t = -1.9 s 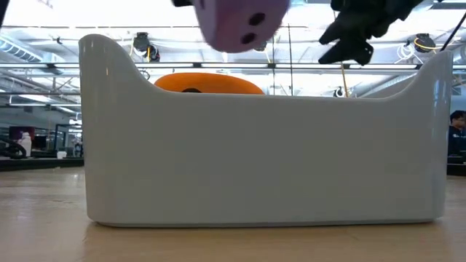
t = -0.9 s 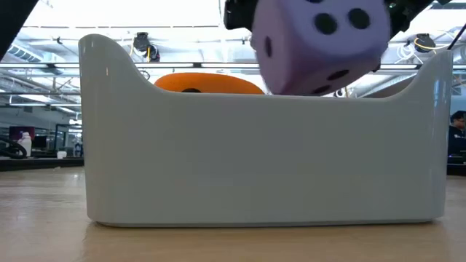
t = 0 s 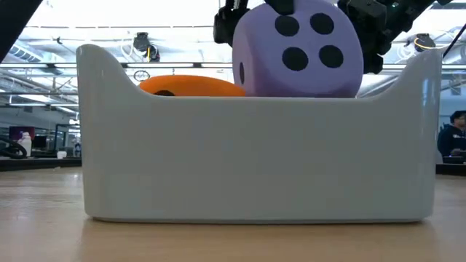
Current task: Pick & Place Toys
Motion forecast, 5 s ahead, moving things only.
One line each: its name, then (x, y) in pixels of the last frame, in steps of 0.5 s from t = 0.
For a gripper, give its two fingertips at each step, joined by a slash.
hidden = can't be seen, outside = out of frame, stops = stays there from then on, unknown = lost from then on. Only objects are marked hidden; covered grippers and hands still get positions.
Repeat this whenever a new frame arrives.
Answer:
purple plush die: (297, 56) (309, 76) (311, 93) (310, 112) (306, 132) stops
robot's left gripper: (257, 69)/(278, 22) (271, 84)/(293, 42) (274, 109)/(295, 69) (273, 115)/(301, 72) (274, 106)/(301, 48) (269, 20)/outside (193, 5)/outside (181, 68)/(186, 48) (162, 119)/(172, 110) (163, 150)/(178, 149) (162, 156)/(178, 158)
robot's right gripper: (327, 72)/(332, 83) (329, 75)/(334, 86) (331, 77)/(336, 87) (330, 77)/(335, 87) (333, 89)/(339, 98) (325, 81)/(330, 92) (324, 66)/(329, 79) (320, 67)/(326, 80) (310, 65)/(319, 78) (306, 63)/(316, 76) (306, 64)/(316, 76)

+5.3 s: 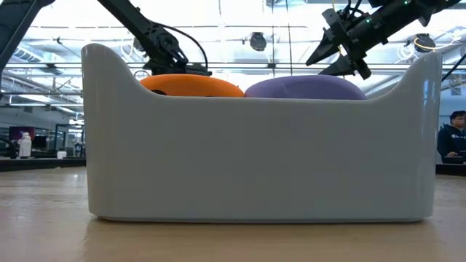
robot's left gripper: (157, 154)/(172, 159) (131, 146)/(143, 155) (159, 135)/(153, 134) (170, 147)/(161, 148) (179, 149)/(170, 152) (171, 157)/(159, 159) (166, 163)/(156, 167) (162, 164)/(159, 166) (162, 144)/(161, 141) (213, 60)/(213, 48) (235, 10)/outside
robot's right gripper: (306, 64)/(316, 76) (306, 64)/(316, 76) (306, 64)/(316, 76) (307, 66)/(317, 78) (308, 67)/(318, 78) (308, 67)/(318, 78) (308, 67)/(318, 78) (308, 67)/(318, 78) (305, 62)/(315, 74) (277, 22)/(281, 40) (255, 1)/(255, 23)

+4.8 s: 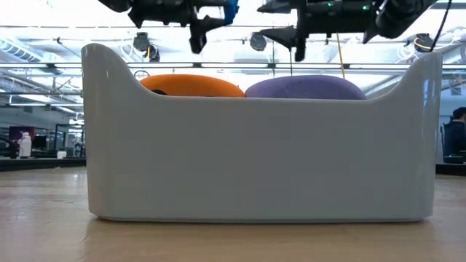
small blue toy: (231, 7) (241, 6) (257, 9) (262, 15) (261, 23) (260, 31) (259, 38) hidden hidden hidden hidden
robot's left gripper: (232, 22)/(231, 8) (241, 16)/outside (259, 19)/(257, 3) (264, 22)/(263, 6) (262, 25)/(261, 9) (252, 31)/(248, 5) (220, 23)/(215, 1) (217, 9)/outside (219, 8)/outside (220, 11)/outside (221, 13)/outside
robot's right gripper: (258, 12)/(260, 32) outside/(254, 13) outside/(252, 18) (253, 1)/(252, 18) (253, 7)/(253, 20) (244, 15)/(246, 27) (249, 42)/(253, 50) (255, 116)/(260, 121) (273, 140)/(275, 140) (280, 157)/(281, 157) (278, 158)/(279, 158)

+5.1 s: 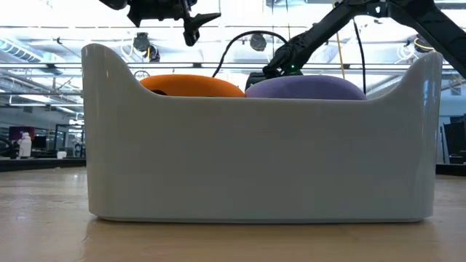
robot's left gripper: (221, 13)/outside (216, 10)/outside (169, 19)/outside (141, 43)/(143, 21) (113, 82)/(120, 61) outside outside outside outside outside outside
robot's right gripper: (278, 158)/(279, 158) (265, 126)/(267, 126) (249, 59)/(256, 67) (262, 69)/(264, 79) (286, 68)/(284, 80) (313, 40)/(305, 60) (338, 10)/(324, 40) (337, 8)/(323, 38) (337, 8)/(323, 38) (337, 8)/(323, 38) (318, 5)/(308, 35)

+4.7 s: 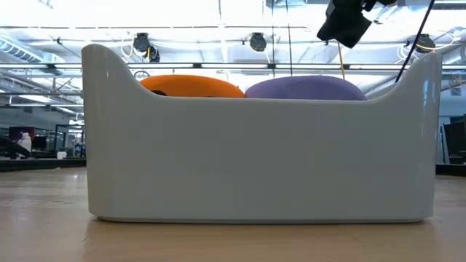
robot's left gripper: outside outside outside outside outside outside outside outside outside (221, 15)/outside (219, 12)/outside
robot's right gripper: (335, 10)/(321, 40) outside outside outside outside outside outside outside outside/(262, 3) (253, 57)/(257, 62) (254, 105)/(257, 108)

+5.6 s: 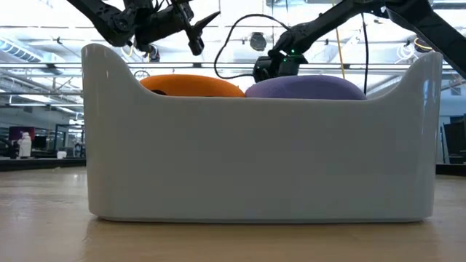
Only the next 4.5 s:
robot's left gripper: (220, 11)/outside (220, 11)/outside (220, 11)/outside (221, 9)/outside (221, 8)/outside (219, 8)/outside (213, 28)/(207, 0) (150, 91)/(151, 80) (149, 125)/(154, 120) (140, 142)/(145, 139)
robot's right gripper: (274, 129)/(275, 131) (283, 146)/(283, 147) (281, 157)/(282, 157) (280, 159)/(281, 160) (280, 158)/(282, 157) (253, 97)/(259, 102) (243, 50)/(248, 64) (258, 31)/(261, 49) outside/(266, 23) (268, 0)/(268, 24)

